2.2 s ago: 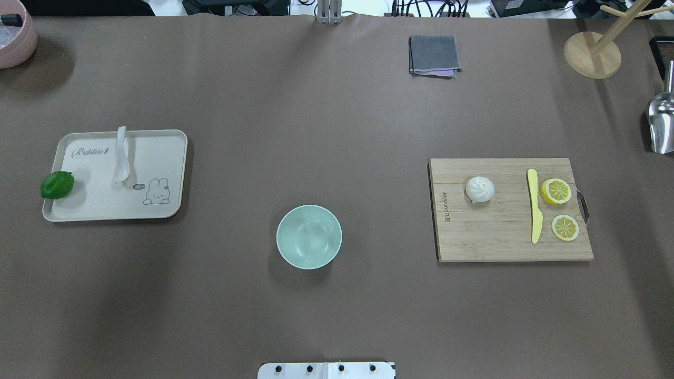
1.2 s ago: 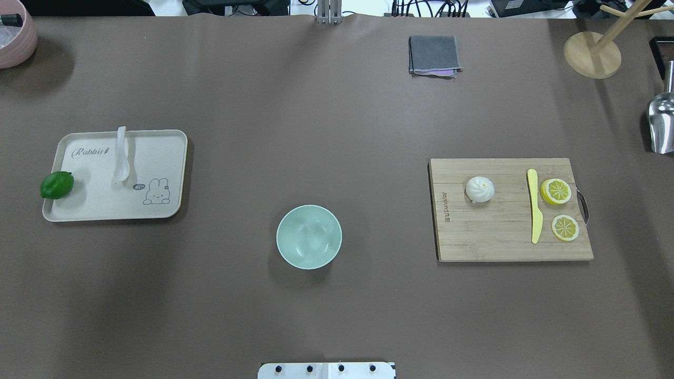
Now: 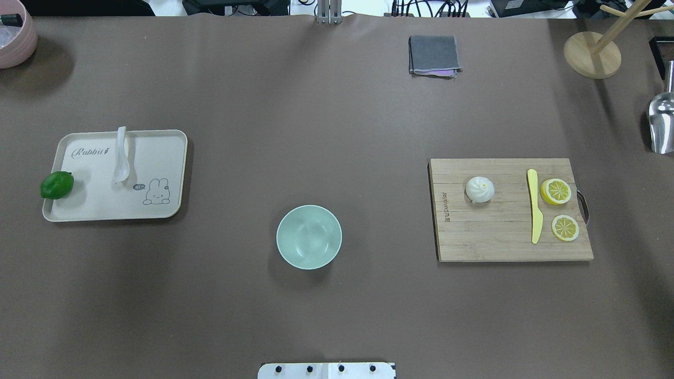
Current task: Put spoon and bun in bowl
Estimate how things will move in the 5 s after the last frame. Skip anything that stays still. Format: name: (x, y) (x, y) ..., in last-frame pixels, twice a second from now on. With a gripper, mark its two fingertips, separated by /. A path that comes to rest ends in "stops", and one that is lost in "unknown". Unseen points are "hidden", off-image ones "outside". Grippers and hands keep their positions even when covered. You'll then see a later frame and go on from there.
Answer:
white ceramic spoon: (121, 157) (121, 157) (121, 157) (124, 157) (126, 157) (128, 156) (140, 147) (175, 152) (227, 178) (279, 205) (311, 224)
white rabbit tray: (116, 176) (116, 176) (116, 176) (122, 176) (128, 176) stops
green lime: (57, 185) (57, 185) (57, 185) (63, 184) (69, 184) stops
robot's left gripper: outside (5, 115)/(40, 129) (79, 132)/(115, 137) (108, 143)/(139, 146) (121, 147)/(143, 151) (134, 148)/(140, 149) (142, 139)/(148, 140) (184, 142)/(190, 141) (264, 174)/(270, 172) (299, 197)/(306, 195) (292, 201)/(318, 196)
robot's right gripper: outside (622, 163)/(662, 163) (569, 162)/(610, 168) (555, 165)/(596, 172) (554, 165)/(595, 171) (554, 164)/(595, 170) (554, 164)/(595, 170) (553, 164)/(594, 171) (549, 165)/(590, 172) (546, 166)/(588, 172) (543, 164)/(585, 169)

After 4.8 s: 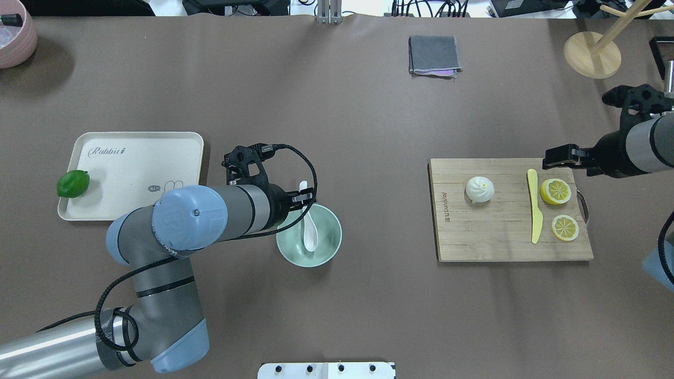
white steamed bun: (480, 189) (480, 189) (480, 189) (480, 189) (480, 189) (469, 187) (445, 181) hidden hidden hidden (307, 248)
robot's left gripper: (300, 201)/(311, 198) (268, 192)/(308, 189) (138, 122)/(177, 131) (61, 100)/(100, 115) (57, 101)/(95, 116) (58, 102)/(97, 117) (60, 102)/(98, 117) (61, 102)/(100, 117) (62, 104)/(100, 119) stops
robot's right gripper: (545, 165)/(586, 171) (539, 162)/(580, 168) (507, 167)/(550, 170) (472, 183)/(510, 185) (472, 189)/(495, 190) (470, 186)/(478, 186) (423, 181)/(429, 182) (347, 211)/(351, 212) (311, 233)/(316, 234) (291, 236)/(304, 238) (284, 203)/(326, 211)

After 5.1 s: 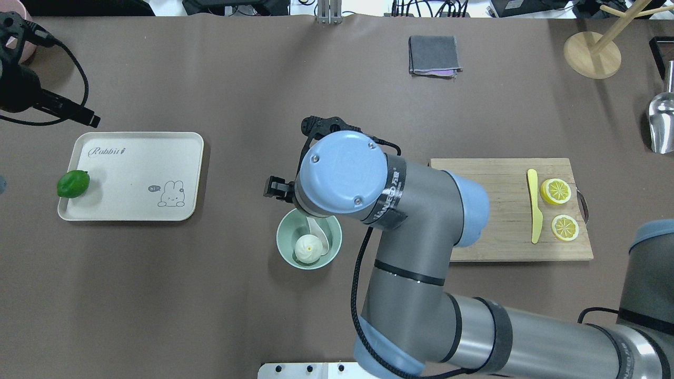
robot's left gripper: (58, 109)/(96, 123) (16, 138)/(53, 153) outside outside outside stops
robot's right gripper: (288, 195)/(332, 205) (368, 149)/(413, 157) (459, 123)/(504, 123) (592, 122)/(637, 114) outside outside outside outside outside outside outside

